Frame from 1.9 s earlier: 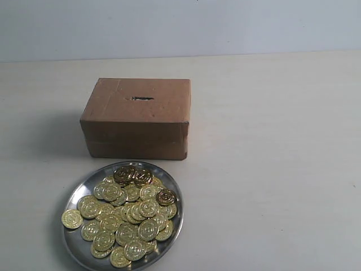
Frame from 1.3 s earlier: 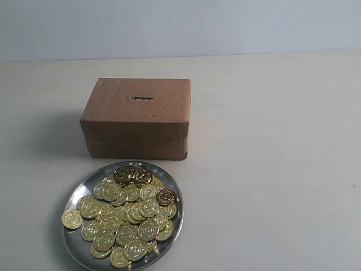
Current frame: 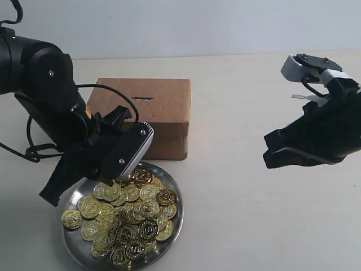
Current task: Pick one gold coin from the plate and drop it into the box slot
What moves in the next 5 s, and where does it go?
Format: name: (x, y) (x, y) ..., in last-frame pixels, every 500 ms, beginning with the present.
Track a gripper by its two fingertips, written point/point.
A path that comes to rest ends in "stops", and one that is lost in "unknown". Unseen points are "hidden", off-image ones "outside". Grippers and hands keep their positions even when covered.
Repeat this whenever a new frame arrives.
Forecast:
gold coin: (111, 192) hidden hidden hidden hidden hidden hidden hidden (113, 129) (129, 130) (134, 126)
robot's left gripper: (117, 175)/(111, 182) (132, 171)/(105, 191) (130, 180)/(102, 197) (131, 180)/(104, 197) (132, 179)/(104, 197) (128, 182)/(107, 195) (128, 182)/(107, 195) (126, 136)/(111, 157) (116, 117)/(111, 143) (130, 116)/(127, 143) (136, 112)/(134, 141)
robot's right gripper: (265, 162)/(265, 162) (264, 162)/(264, 162) (264, 162)/(264, 162) (264, 163)/(264, 163) (263, 162)/(264, 162) (263, 163)/(264, 163) (263, 163)/(263, 163) (220, 123)/(220, 123) (142, 129)/(159, 132) (122, 121)/(152, 126) (129, 123)/(144, 125)

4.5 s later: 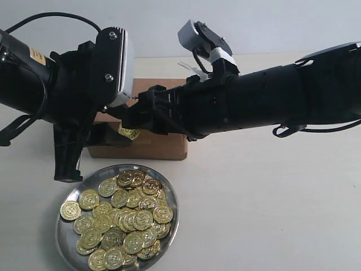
gold coin: (129, 130) (134, 126) (142, 120) (140, 84) (140, 73) (145, 84) (142, 97) hidden hidden hidden hidden
robot's left gripper: (130, 116)/(127, 143) (136, 112)/(134, 141) (139, 94)/(138, 142) (61, 151)/(61, 152) (23, 171)/(24, 172) (23, 171)/(23, 172) (24, 172)/(24, 172) (24, 172)/(24, 172) outside outside outside
robot's right gripper: (122, 121)/(152, 126) (129, 123)/(144, 125) (132, 122)/(133, 122) (138, 49)/(139, 49) (134, 70)/(135, 70) (143, 80)/(143, 80) (139, 96)/(139, 96) (135, 98)/(141, 90) outside outside (328, 109)/(328, 109)

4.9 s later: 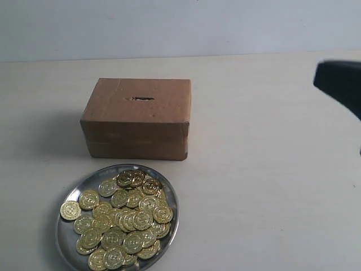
robot's left gripper: outside outside outside (3, 171)/(4, 171) (3, 171)/(4, 171) (3, 171)/(4, 171) (3, 171)/(4, 171) (3, 171)/(4, 171) (3, 171)/(4, 171) (3, 171)/(4, 171) outside
robot's right gripper: (315, 79)/(316, 79) (346, 160)/(346, 160) (350, 159)/(350, 159) (350, 159)/(350, 159) outside outside outside outside stops

